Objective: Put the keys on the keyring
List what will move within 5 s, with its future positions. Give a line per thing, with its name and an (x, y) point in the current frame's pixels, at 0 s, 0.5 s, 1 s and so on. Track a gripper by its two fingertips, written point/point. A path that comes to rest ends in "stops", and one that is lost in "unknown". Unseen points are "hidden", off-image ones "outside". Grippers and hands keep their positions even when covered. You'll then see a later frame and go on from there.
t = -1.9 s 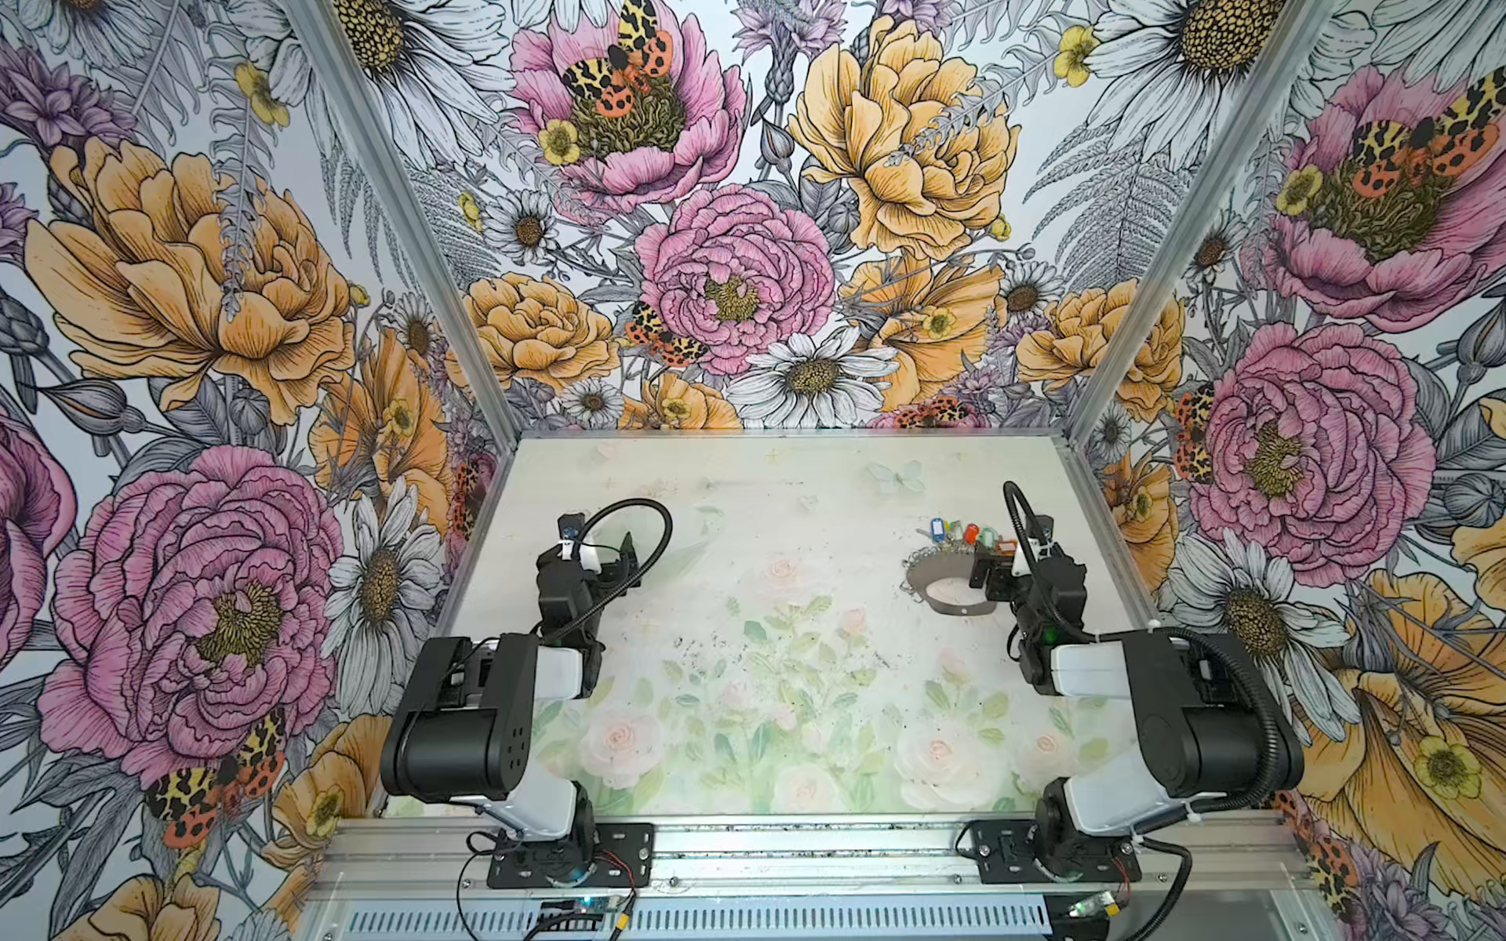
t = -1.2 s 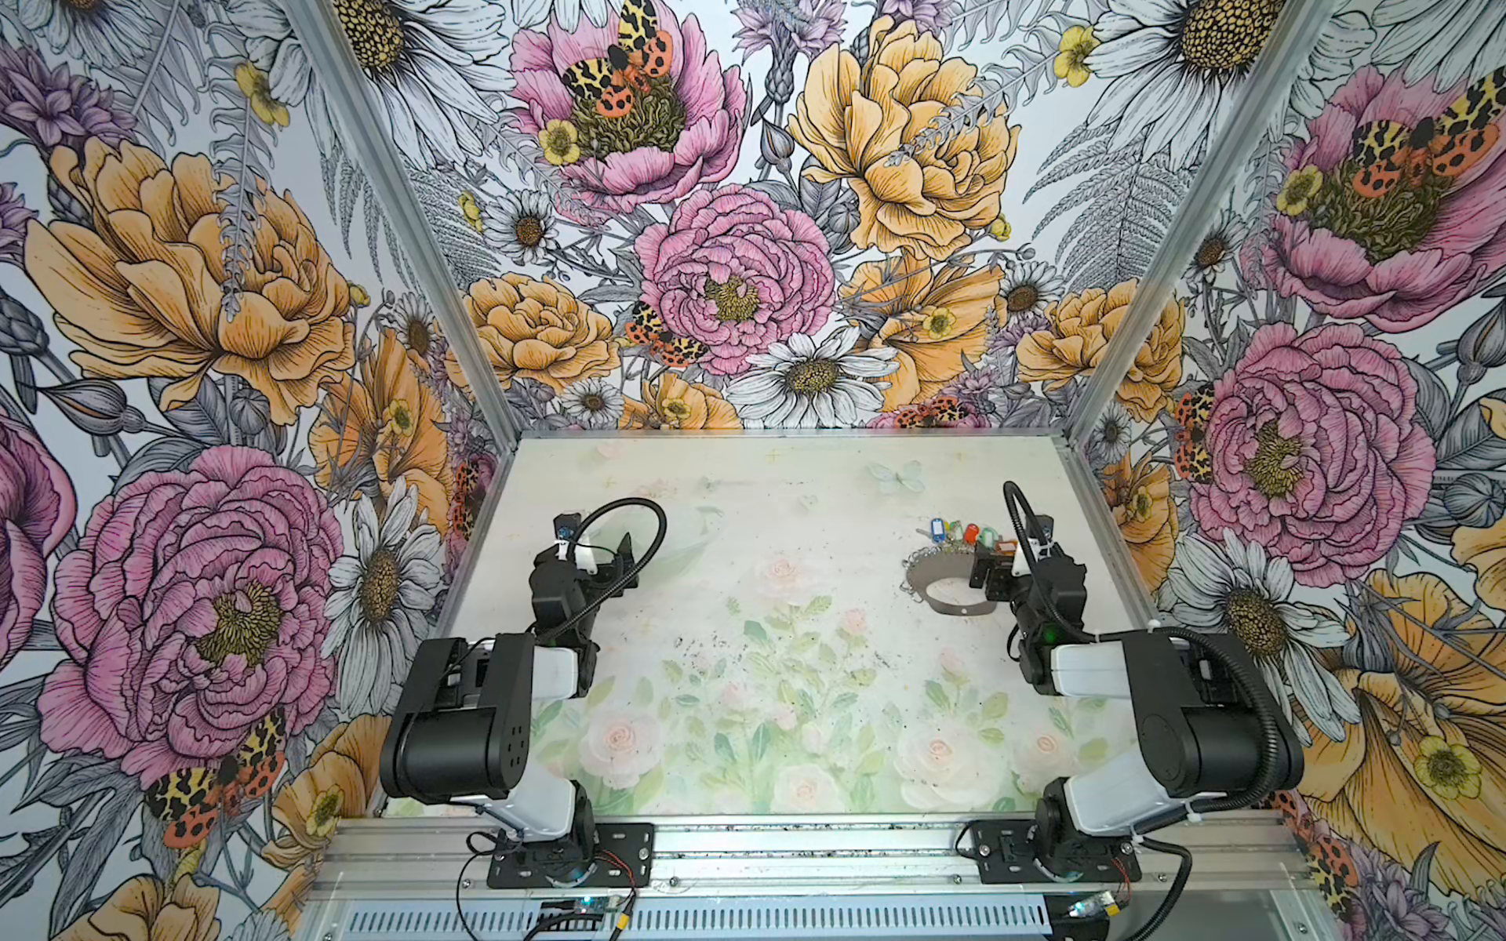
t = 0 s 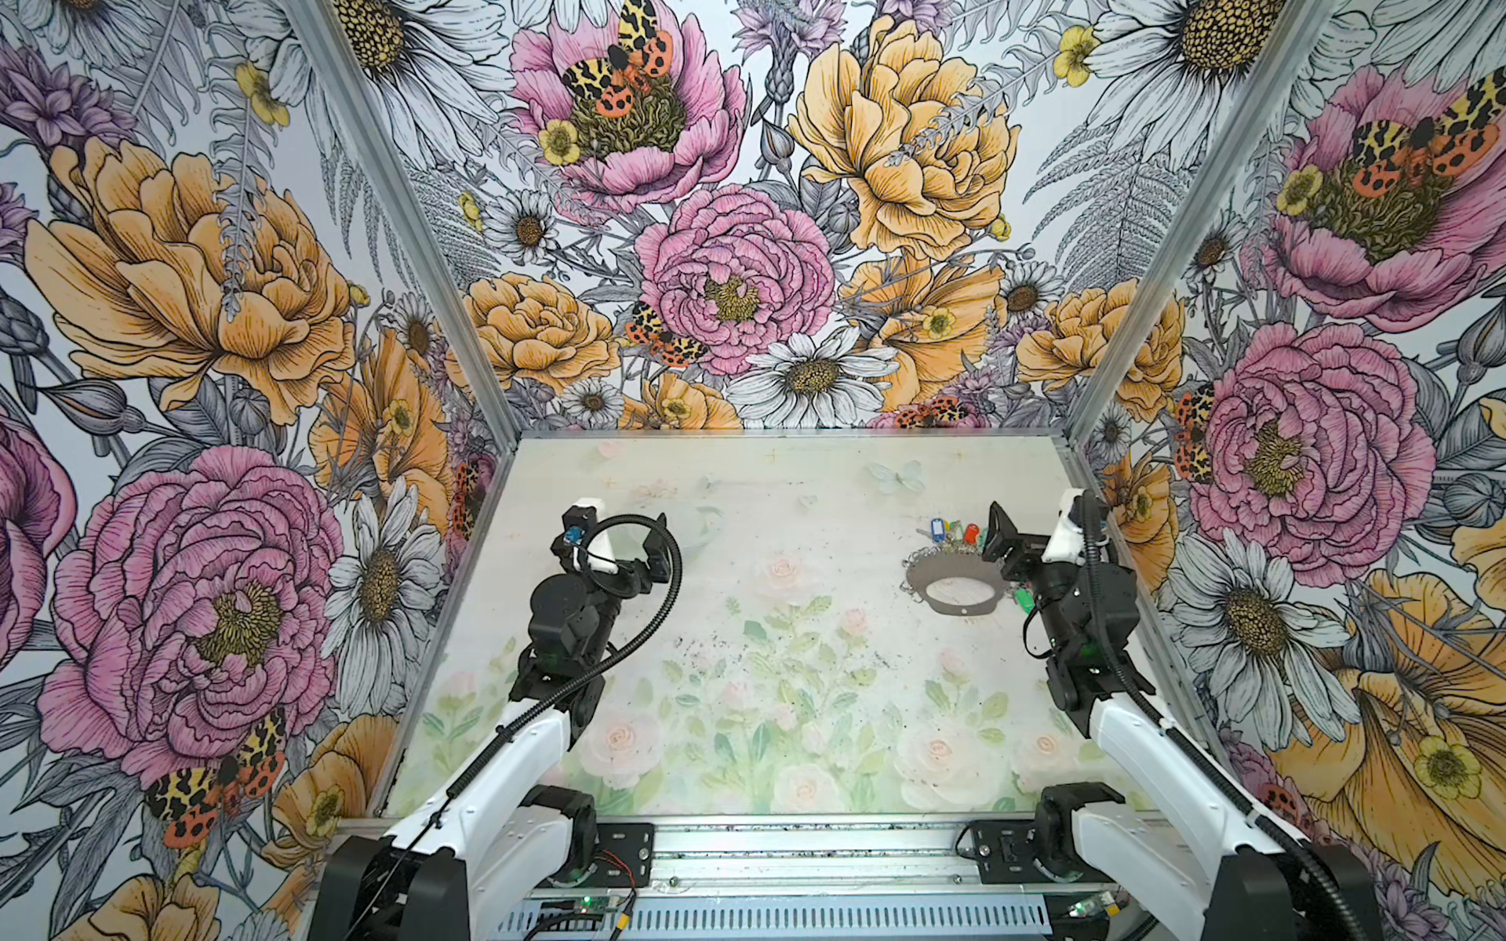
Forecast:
metal keyring plate with colored key tags: (958, 576) (958, 576) (958, 576) (958, 576) (925, 594) (907, 622) (891, 650) (889, 652) (889, 652) (873, 653) (826, 664)
robot's left gripper: (598, 514)/(661, 517) (582, 553)/(634, 532) (643, 577)/(702, 574) (632, 575)/(693, 573) (626, 577)/(688, 573) (601, 580)/(665, 571) (620, 589)/(681, 584) stops
robot's right gripper: (997, 505)/(1061, 512) (1006, 521)/(1056, 545) (941, 563)/(993, 585) (901, 568)/(951, 585) (839, 588)/(889, 597) (774, 669)/(827, 658) (869, 644)/(927, 642) (856, 653)/(903, 642) (905, 611)/(964, 618) (876, 602)/(930, 616) (775, 607)/(821, 609)

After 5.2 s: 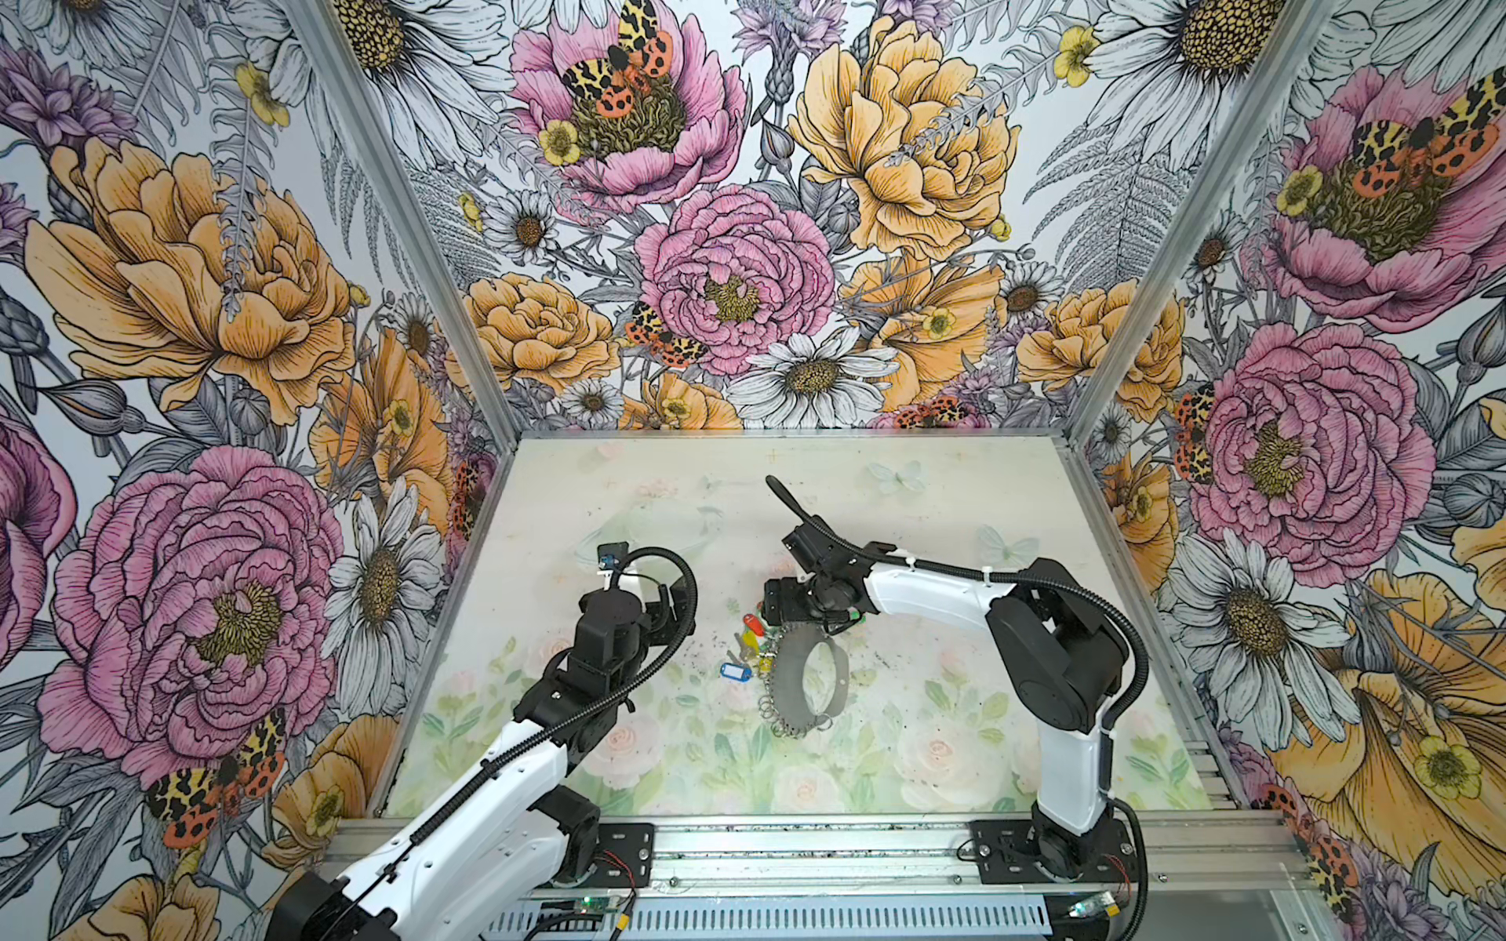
key with blue tag: hidden (1094, 678) hidden hidden hidden hidden hidden hidden hidden hidden (1030, 670)
robot's right gripper: (766, 609)/(812, 609) (967, 576)/(1020, 598) (1071, 635)/(1124, 679) (1039, 651)/(1086, 692) (979, 634)/(1023, 662) (1042, 635)/(1087, 673) (1058, 638)/(1100, 678) (1050, 637)/(1091, 677) (1048, 644)/(1088, 686) (1050, 657)/(1092, 700) (1004, 641)/(1051, 674)

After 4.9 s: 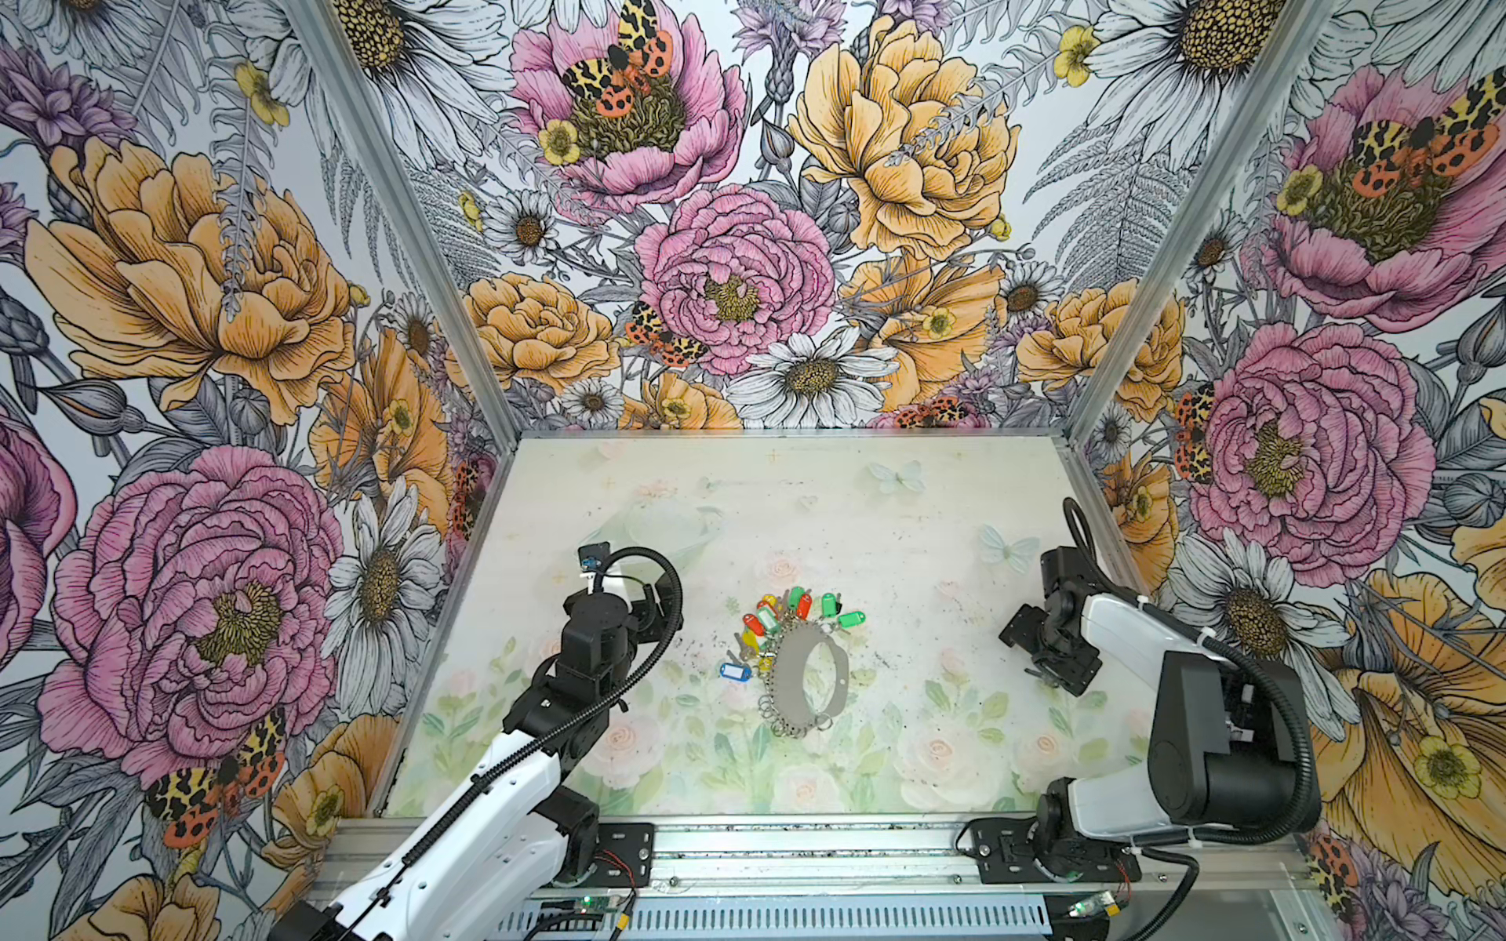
key with blue tag: (1042, 673) (948, 649) hidden hidden hidden hidden hidden hidden hidden hidden hidden
robot's right gripper: (1014, 646)/(1061, 681) (918, 627)/(968, 647) (853, 628)/(902, 639) (795, 666)/(831, 654) (757, 685)/(777, 675) (762, 685)/(771, 681) (761, 680)/(769, 675) (762, 671)/(763, 670) (775, 678)/(779, 675) (780, 680)/(792, 670) (779, 684)/(791, 673)

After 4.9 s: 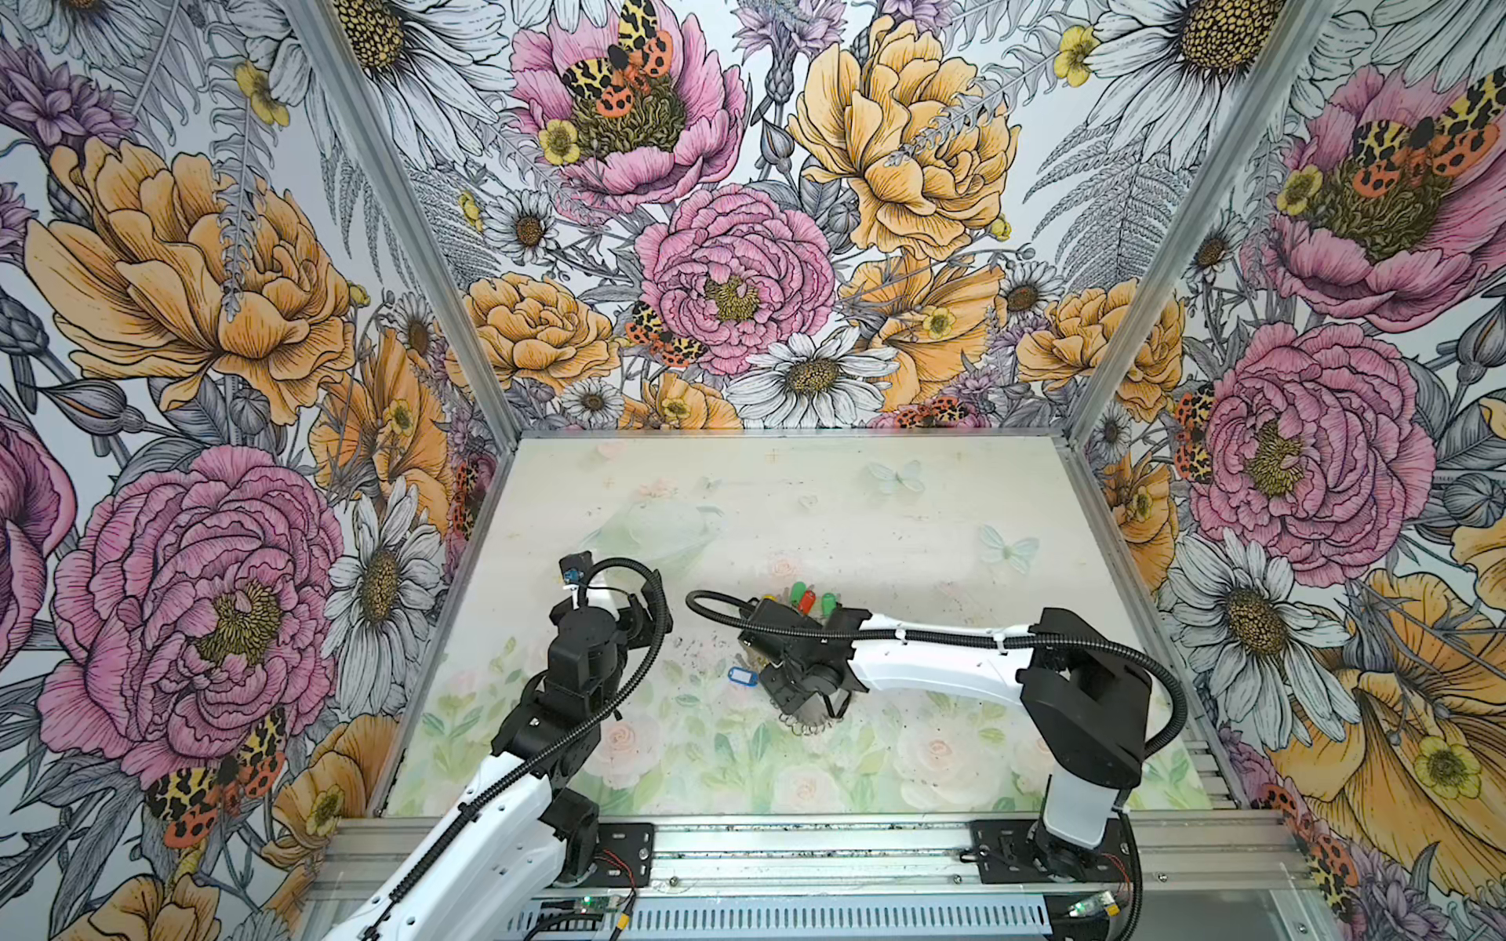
robot's left gripper: (593, 587)/(655, 574) (591, 586)/(653, 573) (585, 585)/(648, 571) (584, 587)/(646, 573) (583, 589)/(645, 574) (582, 588)/(644, 573) (581, 588)/(643, 573) (595, 589)/(656, 576) (683, 584)/(727, 592) (738, 593)/(763, 612) (749, 599)/(768, 615)
robot's right gripper: (780, 682)/(791, 672) (778, 688)/(790, 676) (777, 689)/(790, 675) (775, 685)/(786, 673) (769, 683)/(775, 676) (771, 683)/(774, 679) (777, 675)/(777, 675) (784, 670)/(785, 670) (805, 630)/(805, 630) stops

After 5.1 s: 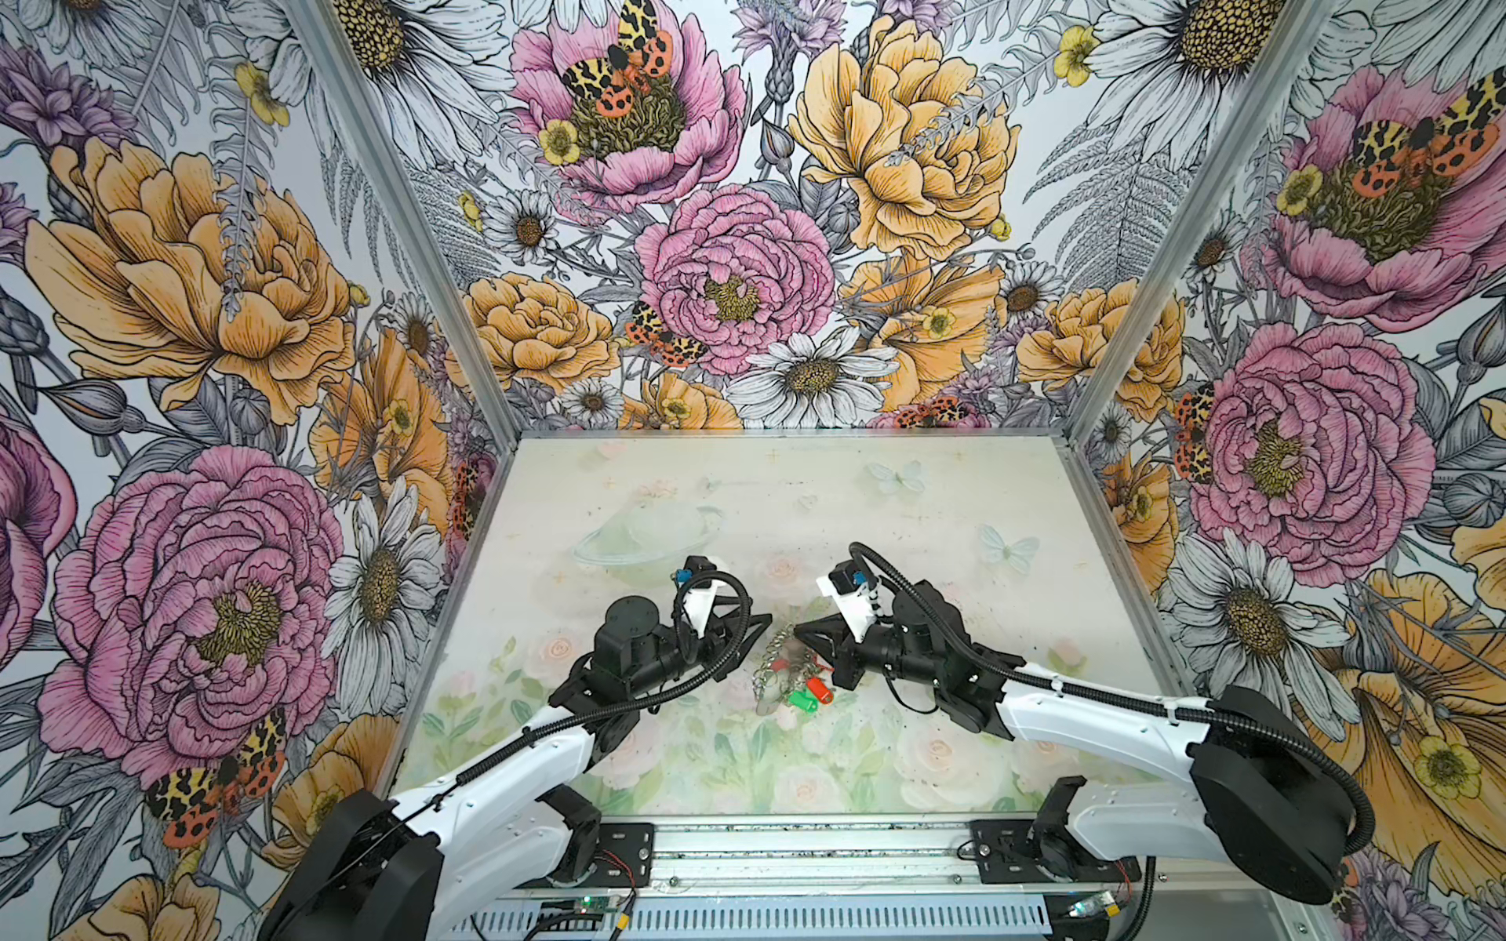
metal keyring plate with colored key tags: (786, 668) (807, 680) (815, 679) (824, 678) (824, 680) (838, 692) (837, 686) stops
robot's left gripper: (752, 602)/(770, 618) (781, 625)/(792, 637) (779, 633)/(788, 641) (797, 661)/(806, 672) (755, 616)/(771, 630) (777, 643)/(792, 659) (768, 616)/(781, 639) (781, 619)/(788, 636) (794, 634)/(799, 651) (802, 646)/(805, 660) (809, 656)/(810, 659)
robot's right gripper: (796, 630)/(797, 629) (797, 639)/(797, 638) (797, 641)/(798, 640) (809, 634)/(809, 633) (808, 648)/(808, 648) (810, 670)/(810, 669) (819, 643)/(819, 642) stops

